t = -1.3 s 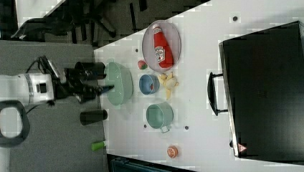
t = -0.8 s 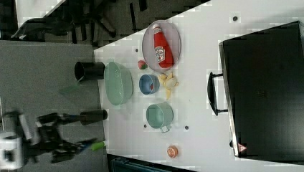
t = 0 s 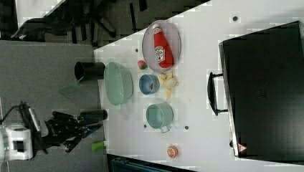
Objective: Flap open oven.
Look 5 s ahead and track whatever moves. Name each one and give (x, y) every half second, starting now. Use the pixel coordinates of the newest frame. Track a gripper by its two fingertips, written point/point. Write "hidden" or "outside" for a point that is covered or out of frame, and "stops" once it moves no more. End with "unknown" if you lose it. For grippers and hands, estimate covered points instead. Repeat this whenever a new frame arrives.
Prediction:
oven door with black handle: (226, 94) (226, 94) (226, 94) (226, 94) (226, 94) (226, 94) (226, 94) (223, 94) (218, 93) (215, 92) (215, 92)
black robot gripper: (103, 124)/(100, 120) (130, 119)/(126, 115) (156, 115)/(153, 111) (179, 110)/(175, 106) (198, 105)/(195, 103) (218, 101)/(215, 99) (226, 99)/(224, 97) (220, 97)/(219, 96) (210, 96)/(208, 94) (204, 95)/(202, 94) (205, 95)/(203, 94)

